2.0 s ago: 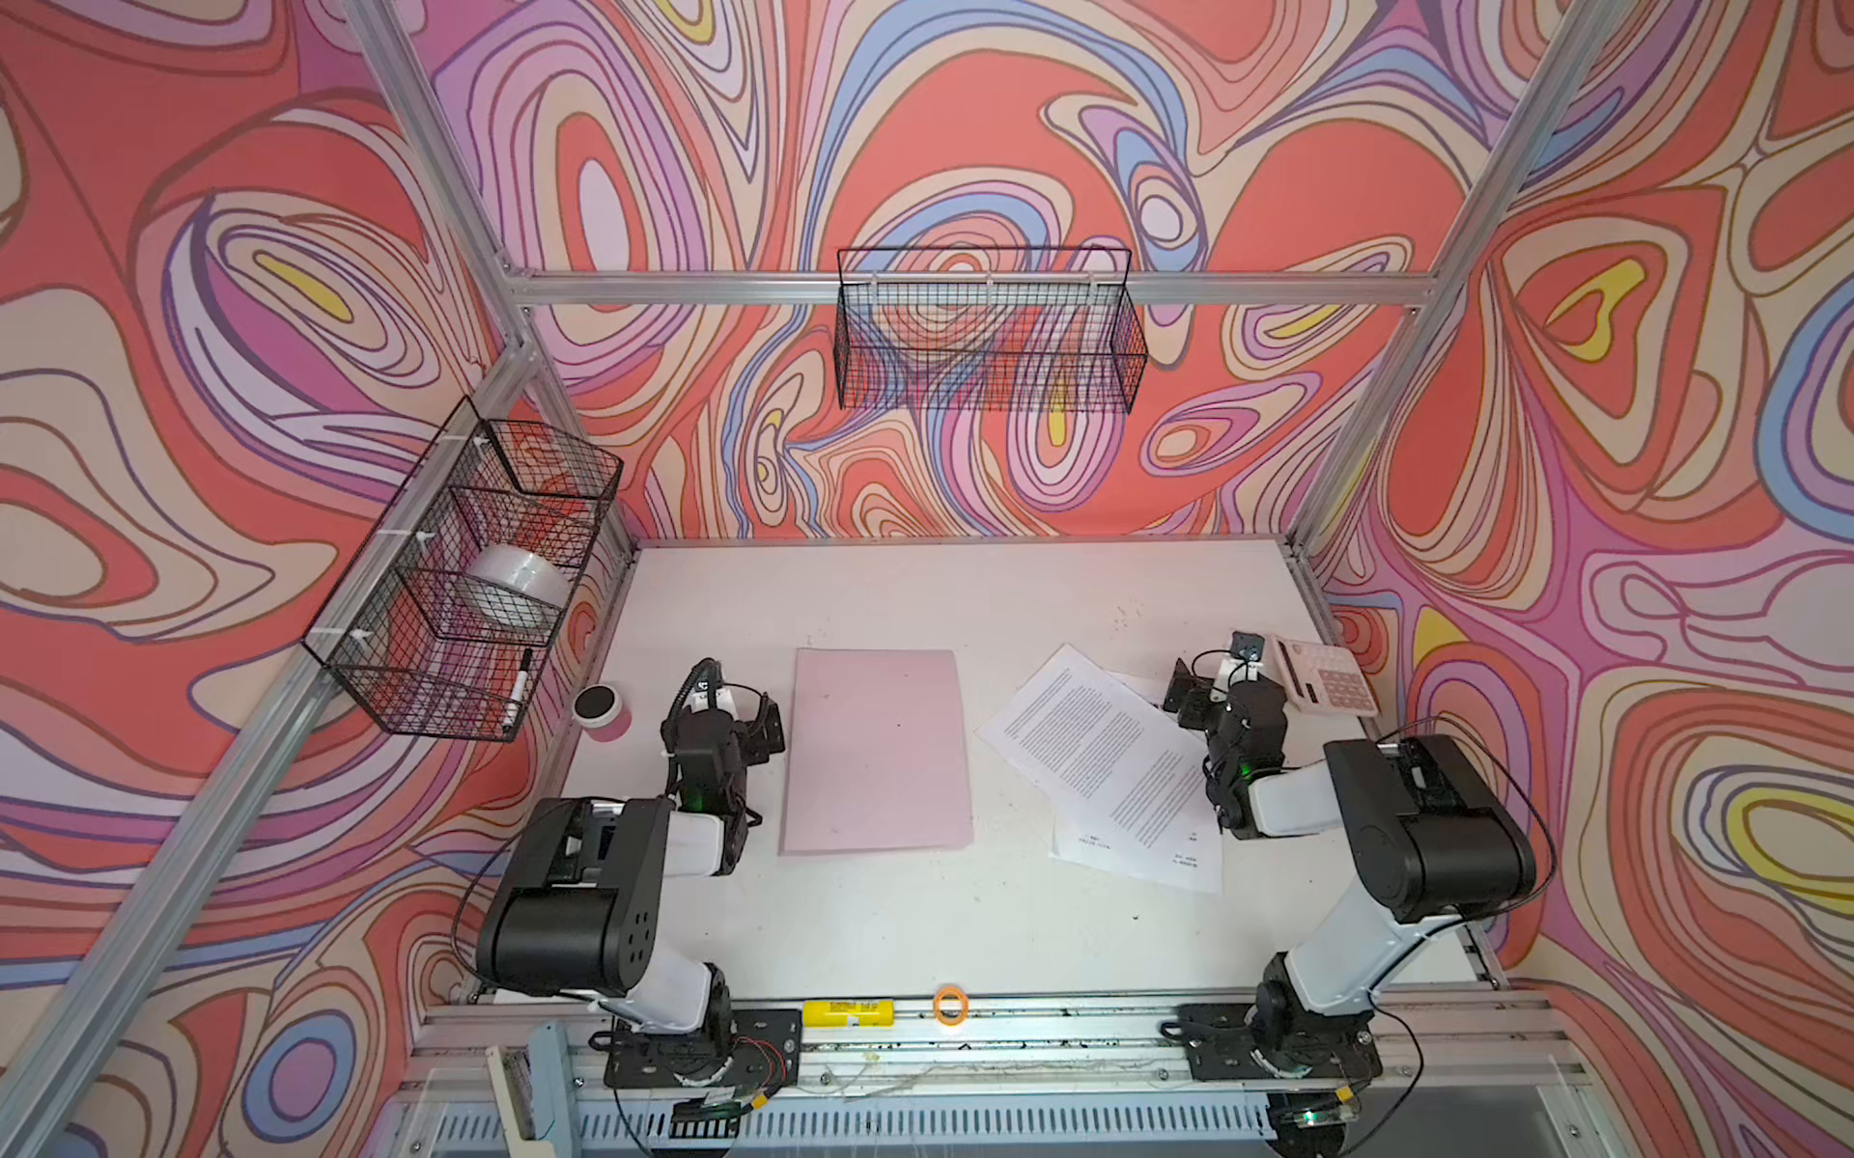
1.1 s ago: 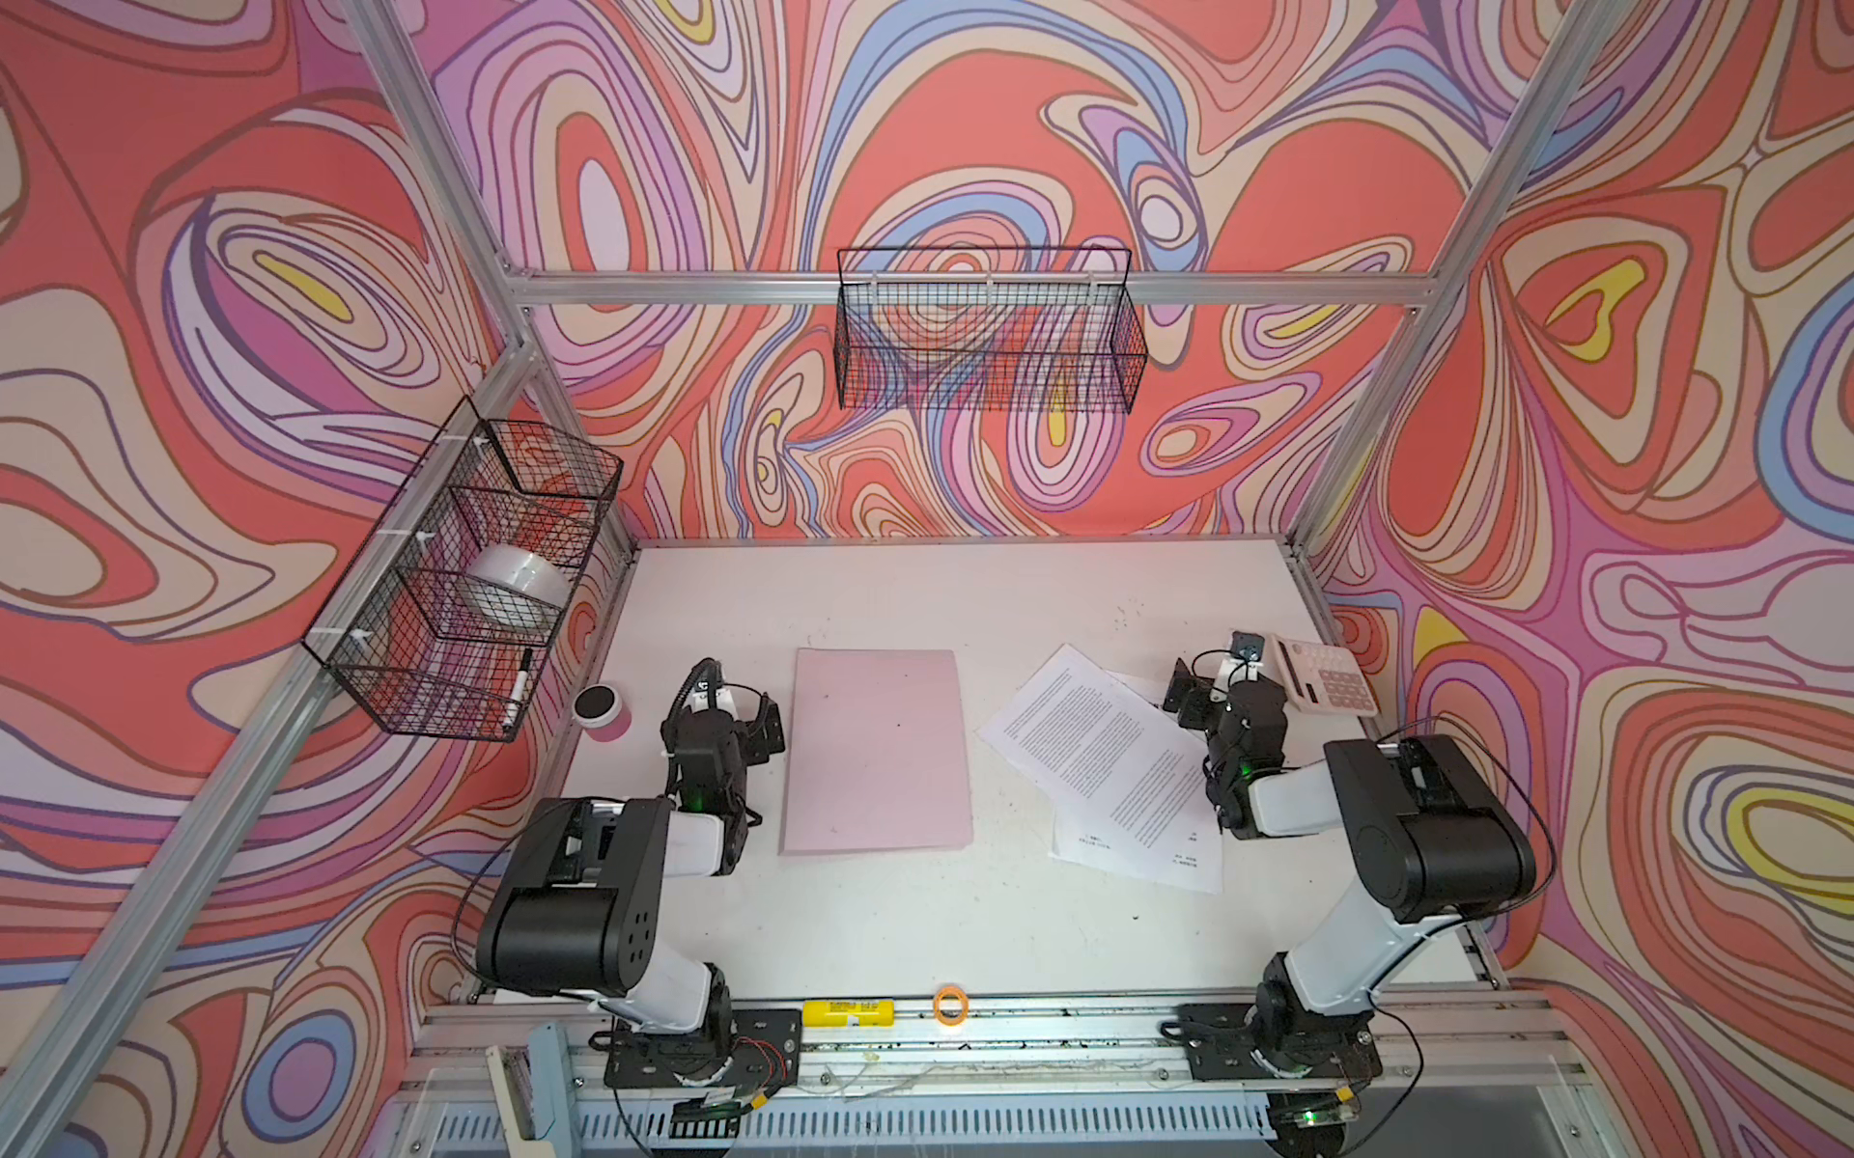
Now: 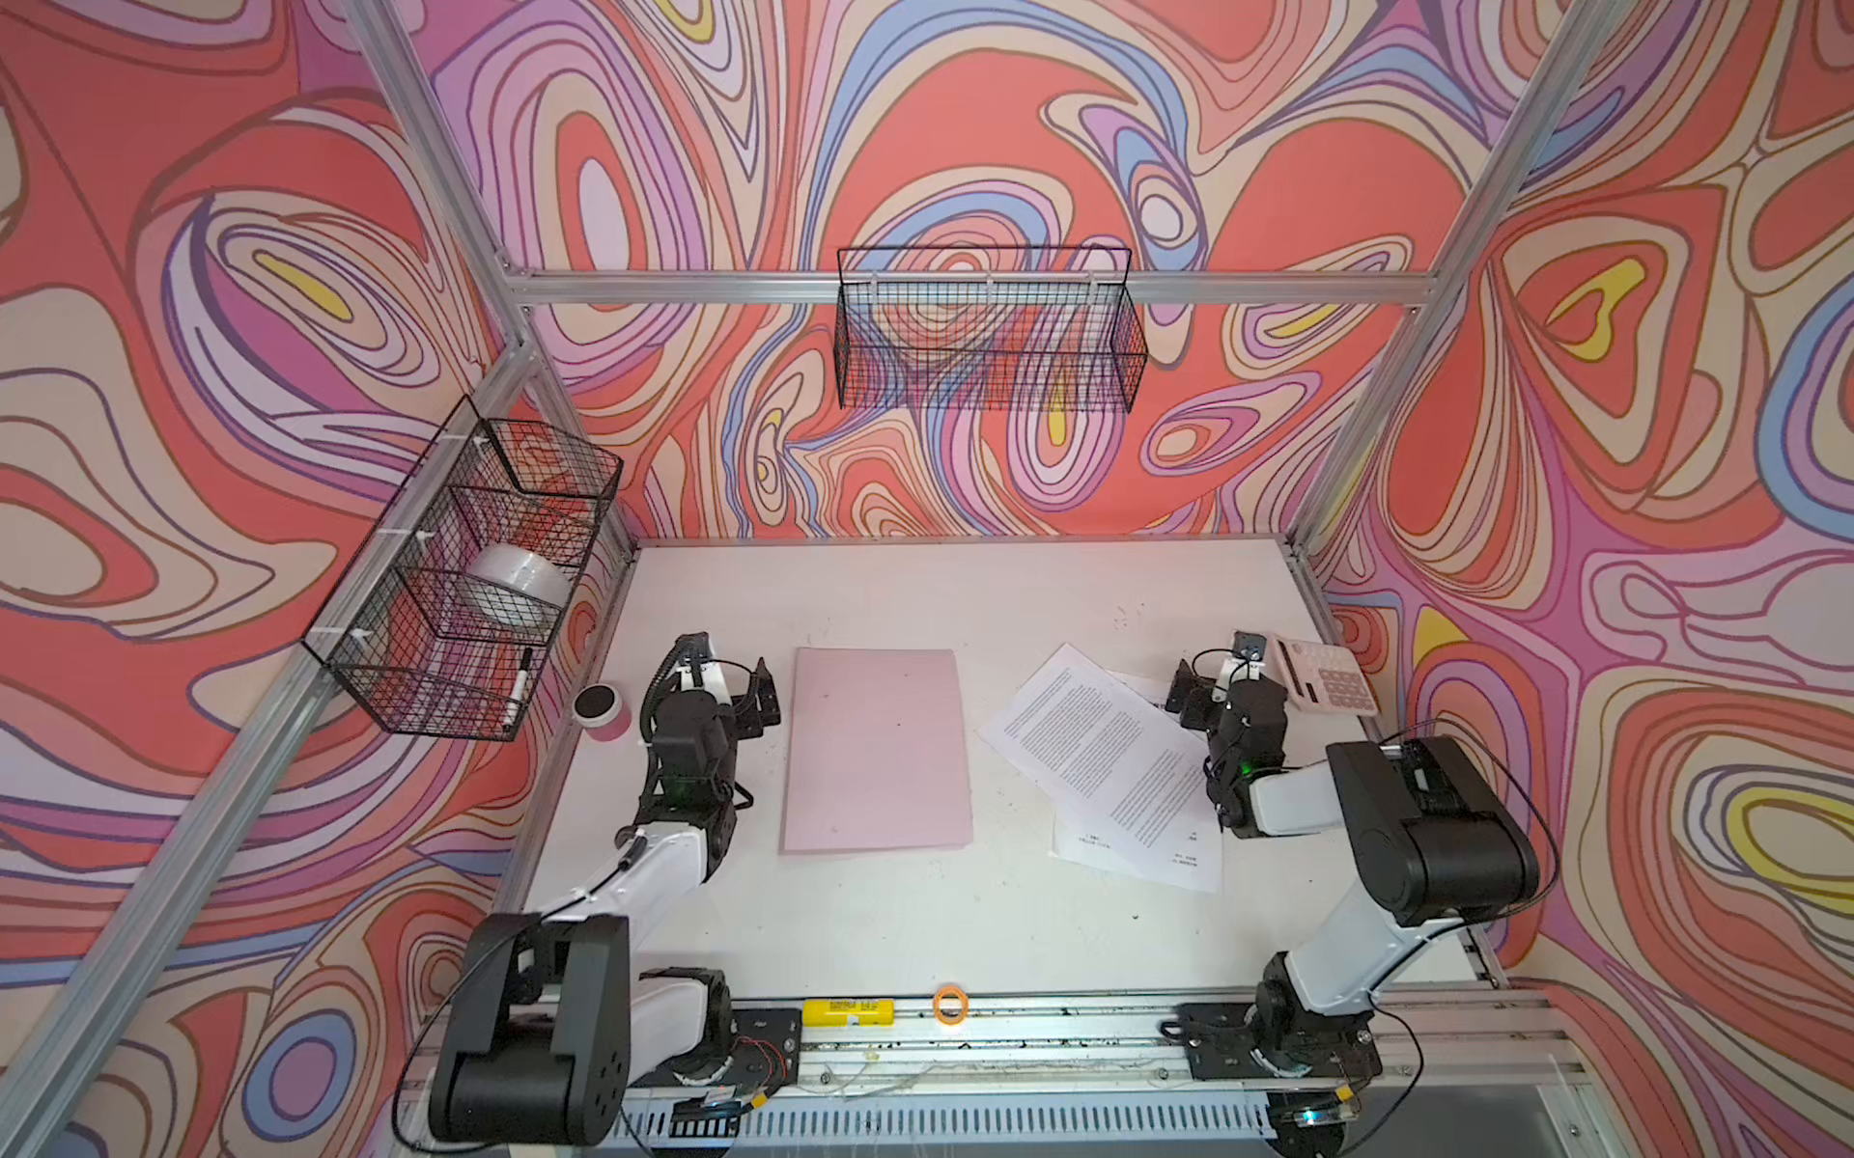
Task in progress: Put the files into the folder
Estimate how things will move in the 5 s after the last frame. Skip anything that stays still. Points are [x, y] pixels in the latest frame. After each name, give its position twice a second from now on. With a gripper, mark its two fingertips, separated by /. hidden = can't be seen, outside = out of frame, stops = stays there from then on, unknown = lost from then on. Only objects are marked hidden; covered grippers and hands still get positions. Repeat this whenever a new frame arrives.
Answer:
robot's left gripper: [686, 674]/[760, 665] [731, 662]/[798, 637] [763, 719]/[815, 685] [789, 845]/[816, 803] [803, 857]/[829, 815] [814, 856]/[838, 818] [815, 864]/[836, 830] [818, 853]/[834, 826] [822, 842]/[835, 818] [820, 830]/[826, 820] [829, 810]/[829, 810]
robot's right gripper: [1183, 665]/[1250, 675] [1183, 662]/[1250, 673] [1164, 604]/[1223, 625] [1093, 674]/[1141, 695] [1083, 675]/[1129, 697] [1083, 677]/[1130, 699] [1083, 679]/[1131, 699] [1081, 683]/[1131, 702] [1080, 685]/[1130, 703] [1072, 690]/[1119, 705] [1032, 713]/[1074, 720]

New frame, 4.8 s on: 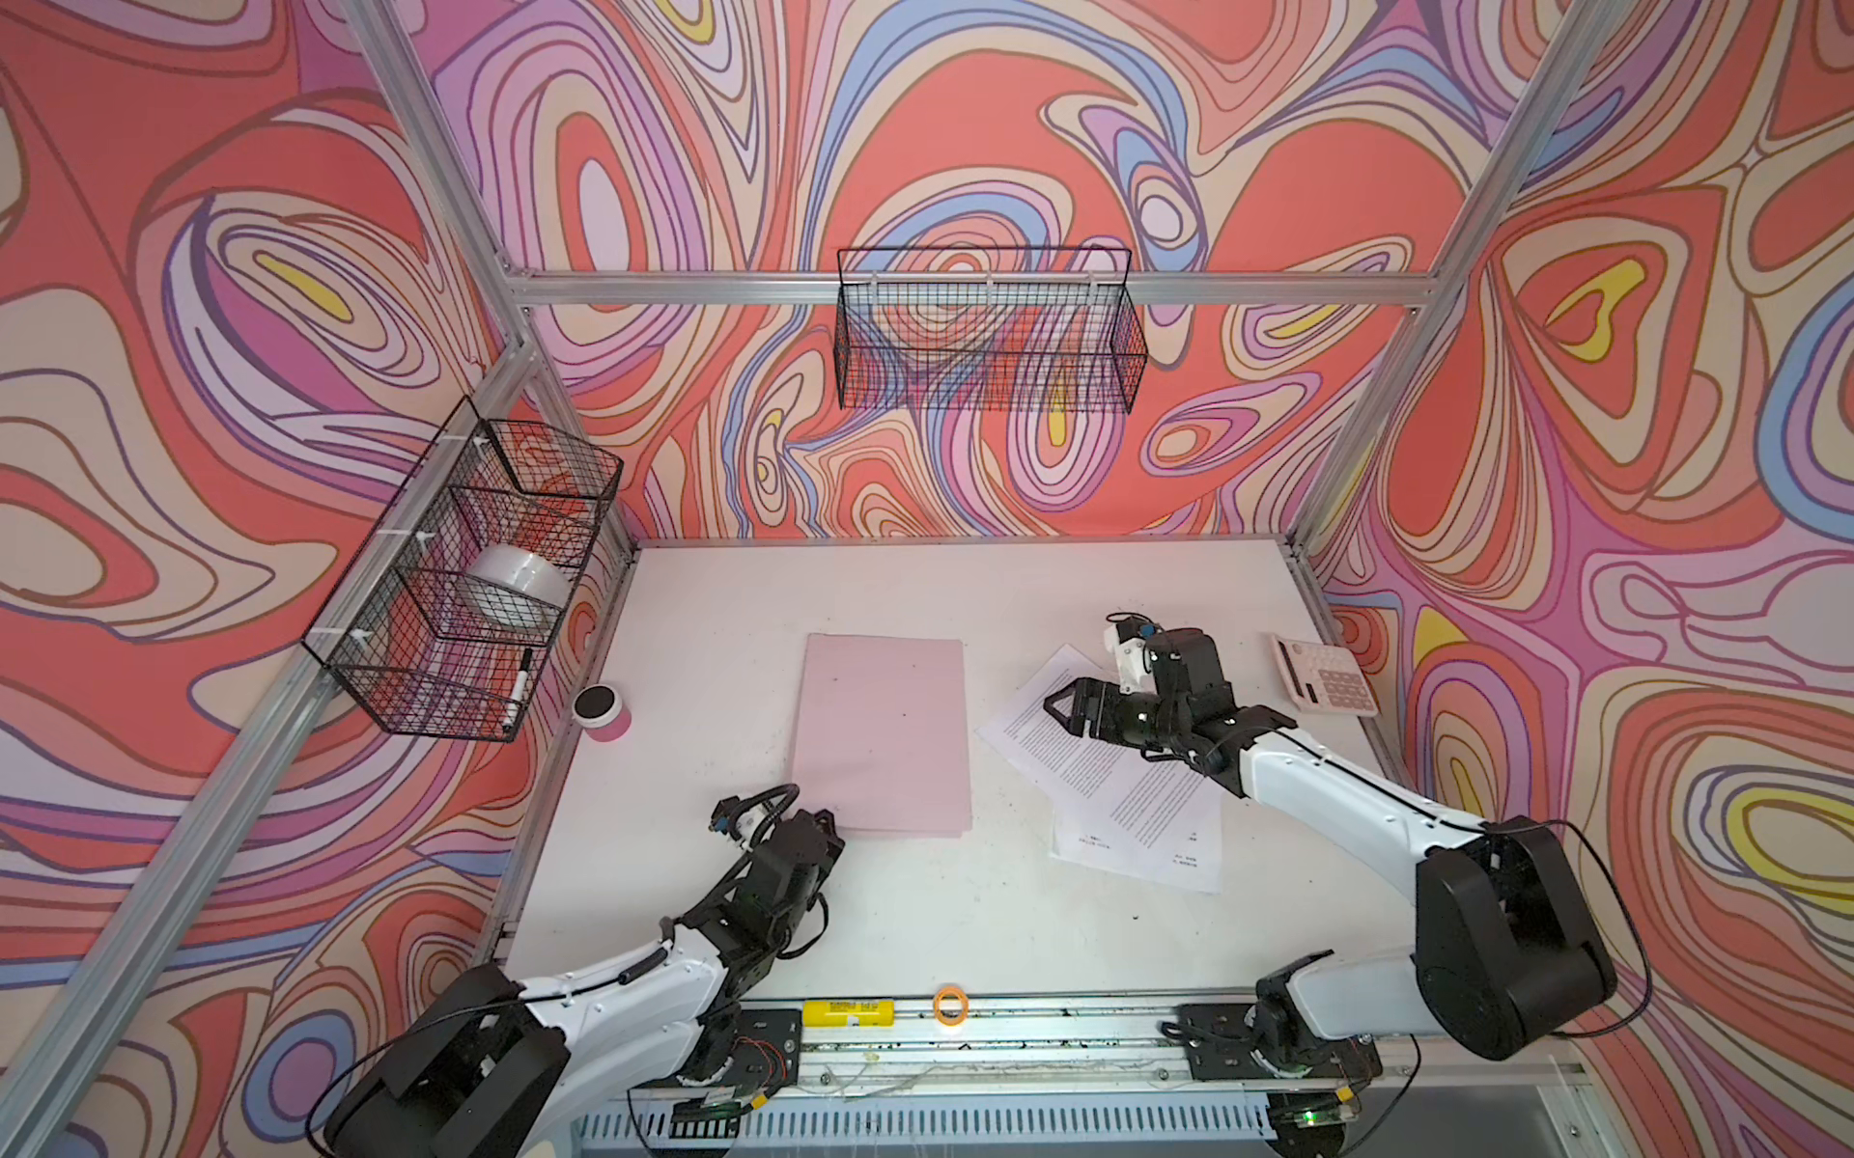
pink folder: [881, 735] [884, 732] [889, 730] [893, 730] [895, 724] [900, 717] [906, 708] stops
robot's left gripper: [826, 816]/[827, 816] [835, 790]/[835, 790] [840, 786]/[840, 785] [846, 783]/[846, 783] [845, 784]/[845, 784] [828, 802]/[855, 756] [846, 768]/[921, 768] [877, 758]/[944, 793] [898, 735]/[949, 761] [925, 742]/[926, 743] [915, 743]/[916, 743]
robot's right gripper: [1047, 703]/[1089, 713] [1017, 731]/[1053, 739] [976, 751]/[1003, 764] [961, 748]/[980, 761] [950, 741]/[954, 746] [952, 734]/[952, 734] [953, 714]/[953, 714] [939, 686]/[939, 686] [932, 698]/[932, 698] [937, 706]/[937, 706] [929, 655]/[952, 684]

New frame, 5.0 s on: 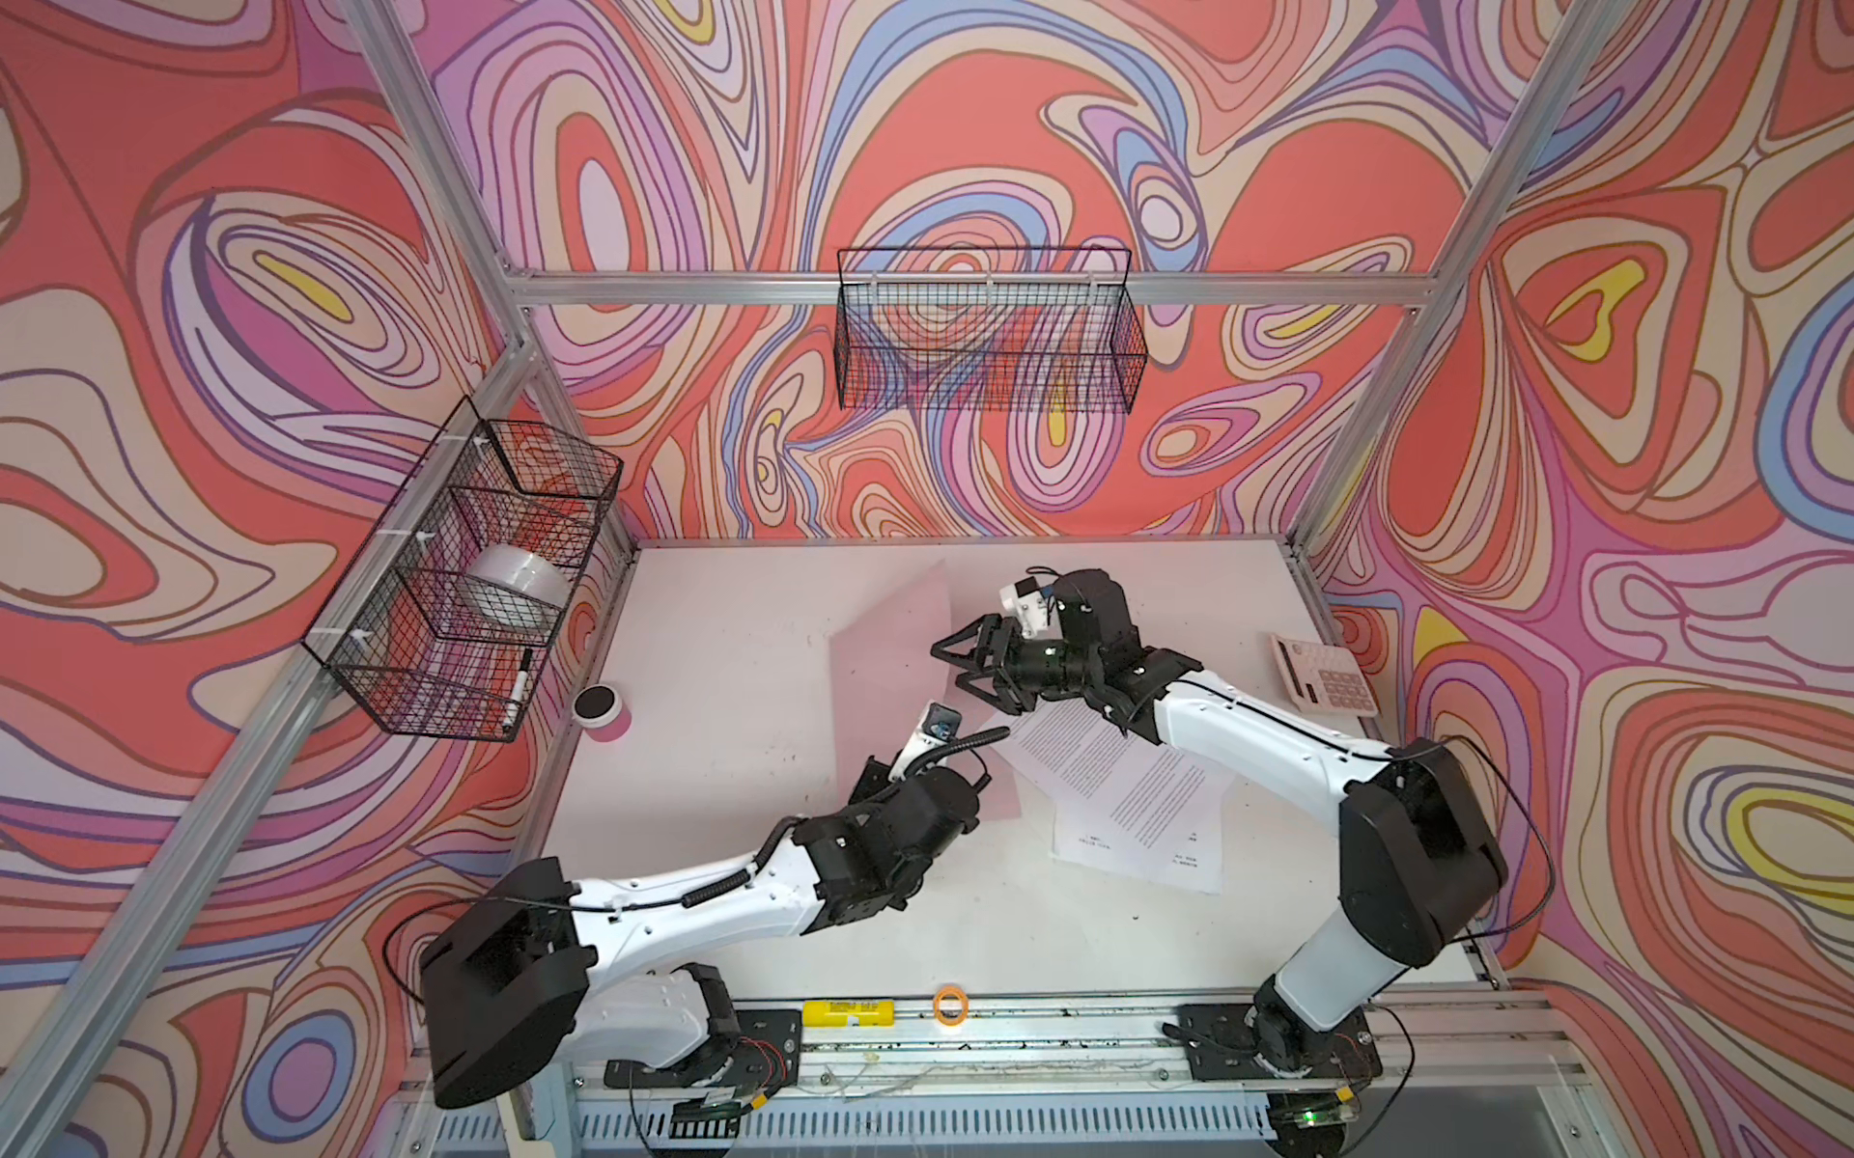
pink folder: [913, 709] [918, 730] [892, 738] [865, 753] [847, 760] [844, 758] [841, 756] [828, 760] [826, 761] [861, 778] [863, 779]
robot's left gripper: [913, 743]/[913, 743] [854, 745]/[854, 745] [811, 771]/[812, 771] [696, 853]/[725, 825] [695, 852]/[735, 813] [725, 835]/[758, 797] [740, 815]/[777, 776] [700, 830]/[741, 785] [681, 810]/[724, 767] [793, 728]/[836, 697] [795, 719]/[836, 689]
robot's right gripper: [933, 649]/[955, 679] [948, 656]/[964, 668] [910, 731]/[931, 737] [919, 748]/[940, 753] [862, 725]/[896, 723] [853, 739]/[907, 719] [850, 742]/[903, 719] [853, 733]/[905, 710] [852, 731]/[904, 708] [879, 750]/[931, 722] [893, 733]/[945, 711]

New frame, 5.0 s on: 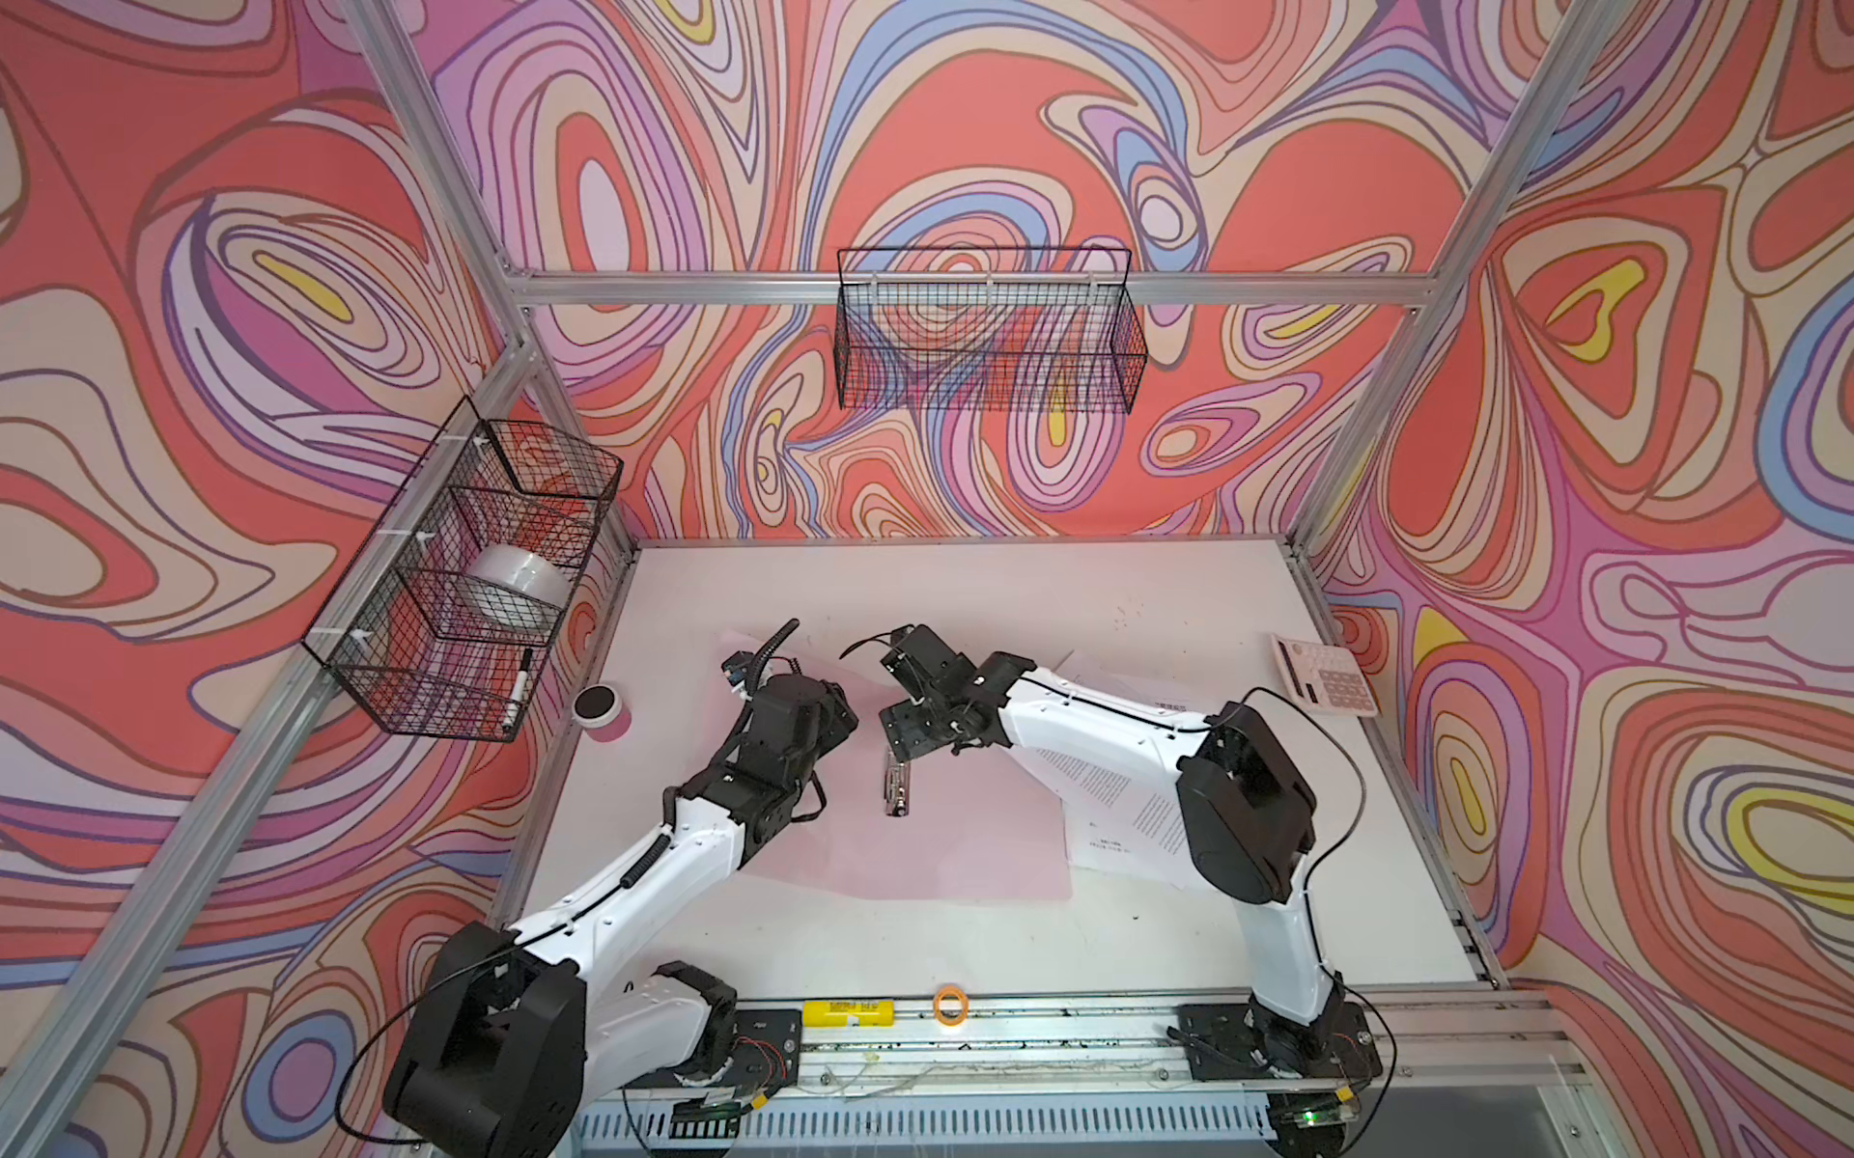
pink folder: [863, 779] [864, 780] [870, 786] [874, 791] [869, 792] [867, 794] [869, 791] [878, 764] [893, 732] stops
robot's left gripper: [795, 719]/[836, 689] [771, 749]/[813, 717] [745, 806]/[779, 763] [749, 783]/[781, 741] [774, 738]/[807, 701] [786, 691]/[820, 658] [760, 664]/[790, 627] [752, 657]/[783, 619] [755, 664]/[787, 626] [837, 662]/[875, 635] [963, 718]/[996, 697]
robot's right gripper: [893, 733]/[945, 711] [941, 801]/[988, 786] [934, 796]/[979, 783] [918, 780]/[962, 768] [919, 765]/[961, 755] [879, 792]/[921, 775] [884, 780]/[912, 770] [898, 749]/[904, 748] [897, 721]/[919, 720] [903, 670]/[941, 671] [1011, 673]/[1049, 678]

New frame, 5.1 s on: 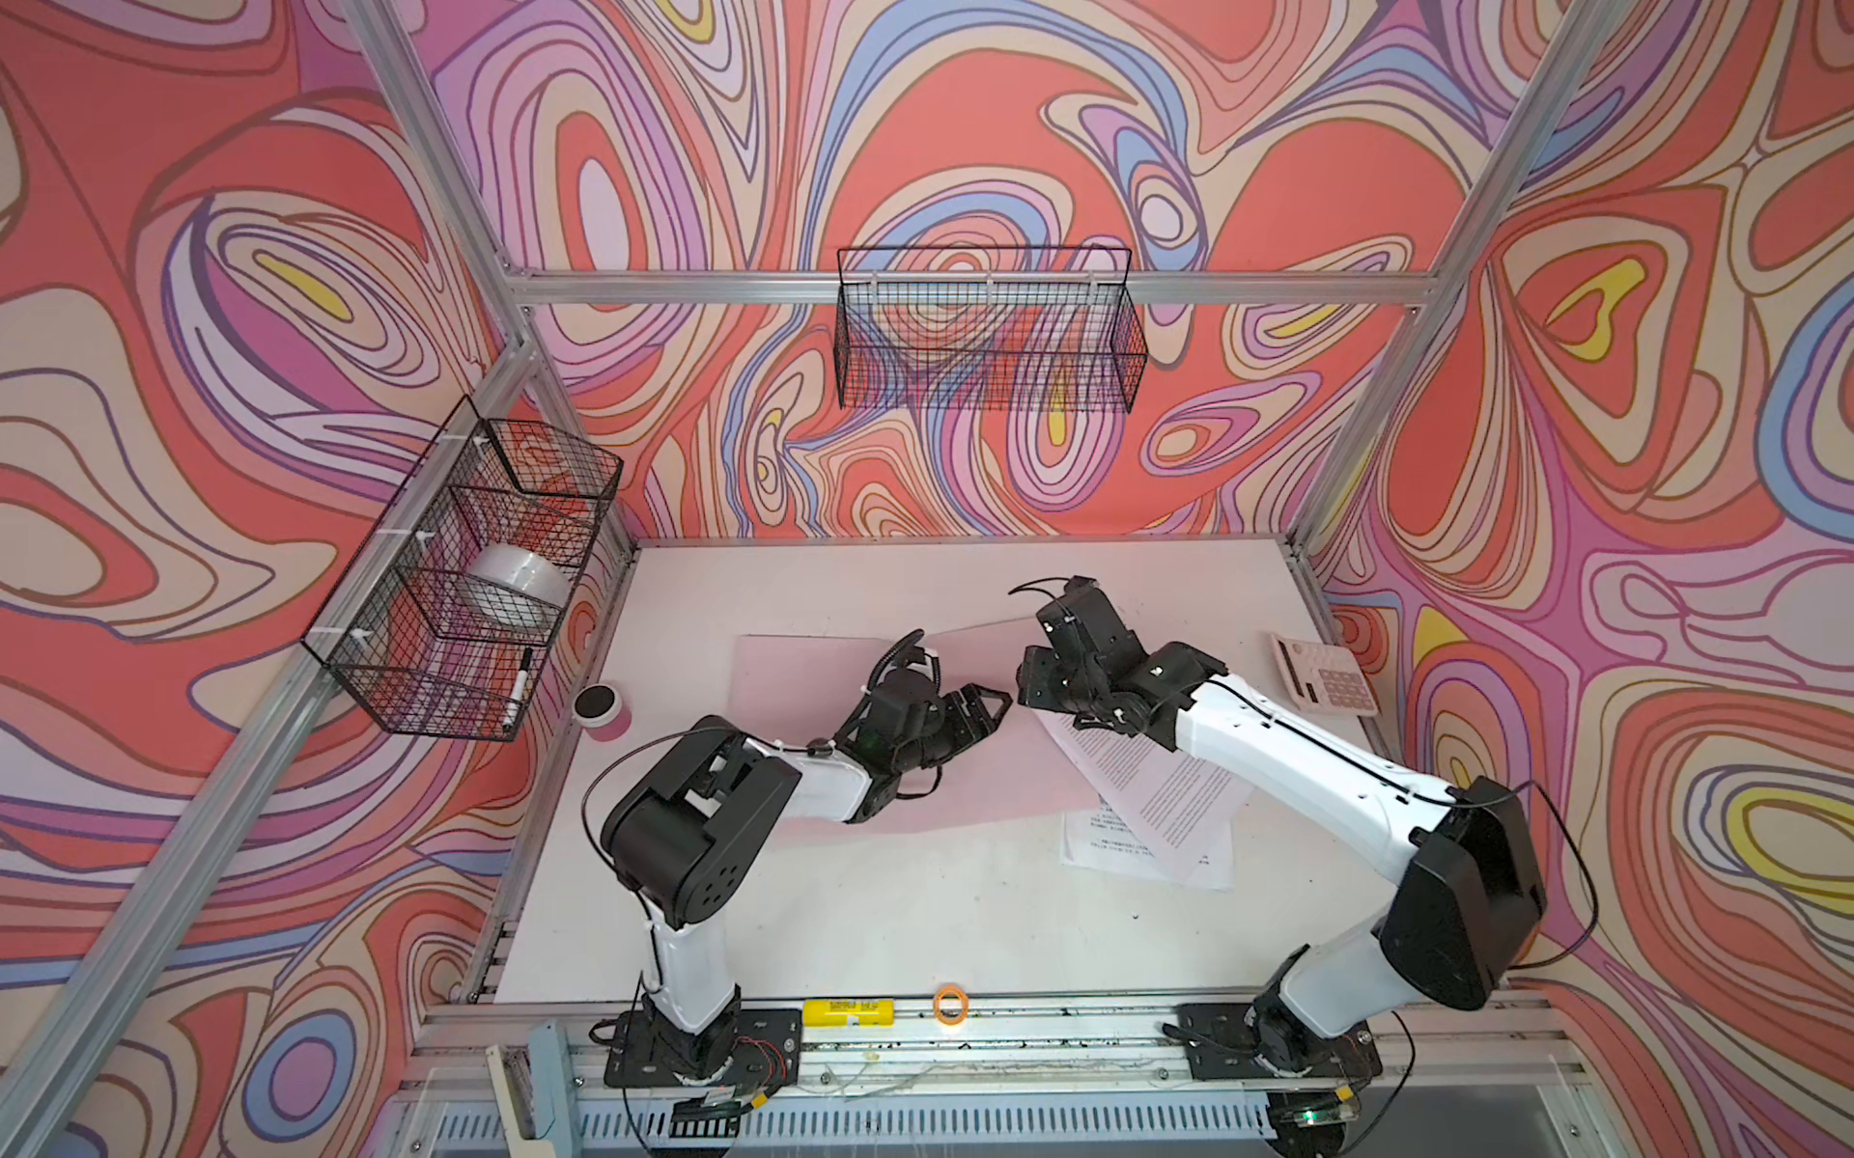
white sheet with printed paragraphs: [1144, 761] [1148, 761] [1153, 761] [1147, 752] [1133, 735] [1049, 677] [976, 672] [999, 660] [985, 655] [967, 650] [971, 638]
robot's left gripper: [977, 722]/[1009, 701] [1025, 731]/[1053, 716] [1061, 718]/[1087, 705] [1086, 713]/[1087, 712] [1106, 665]/[1106, 665] [1019, 622]/[1019, 622] [985, 624]/[986, 624] [994, 610]/[994, 610] [971, 594]/[971, 594] [956, 596]/[956, 595] [952, 577]/[952, 577]
robot's right gripper: [1019, 674]/[1058, 679] [1051, 677]/[1090, 685] [1073, 677]/[1111, 686] [1090, 668]/[1128, 679] [1122, 643]/[1161, 655] [1138, 572]/[1182, 582] [1089, 608]/[1109, 605] [1075, 621]/[1081, 609] [1030, 652]/[1023, 633] [1067, 631]/[1063, 614] [1072, 619]/[1059, 598]

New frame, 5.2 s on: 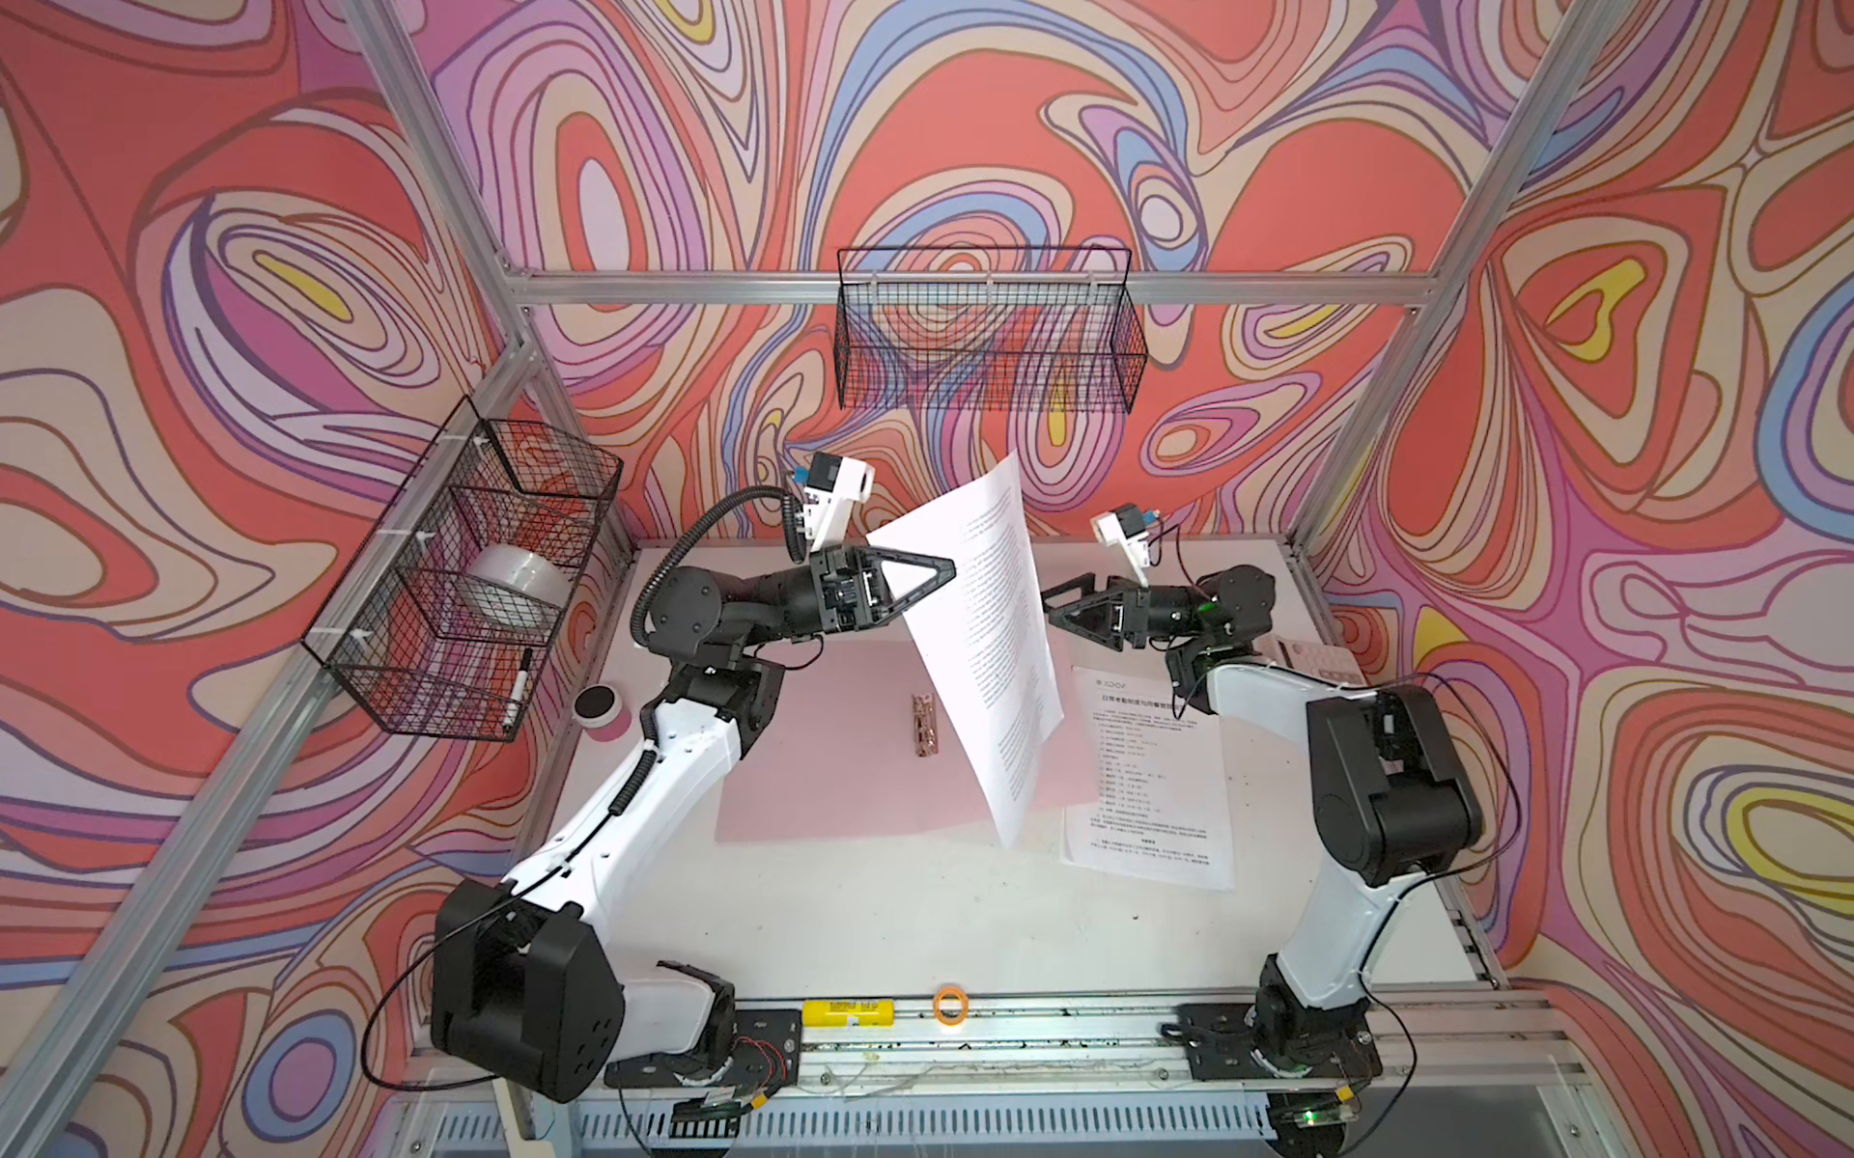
white sheet with printed paragraphs: [979, 631] [982, 617] [985, 628] [993, 626] [964, 626] [924, 631] [911, 676] [932, 692] [935, 694] [925, 701] [918, 706]
robot's left gripper: [953, 573]/[953, 573] [965, 563]/[965, 563] [954, 557]/[954, 557] [925, 552]/[925, 552] [895, 550]/[892, 542] [853, 577]/[854, 560] [803, 643]/[825, 600] [799, 653]/[825, 613] [746, 679]/[791, 638] [717, 709]/[761, 664] [709, 723]/[752, 679]
robot's right gripper: [1052, 615]/[1035, 602] [1038, 617]/[1015, 599] [1034, 607]/[1021, 598] [1041, 598]/[1039, 597] [1029, 578]/[1029, 578] [964, 602]/[964, 602] [951, 663]/[951, 663] [964, 656]/[964, 656] [966, 661]/[966, 661] [948, 667]/[948, 667] [951, 686]/[951, 686]

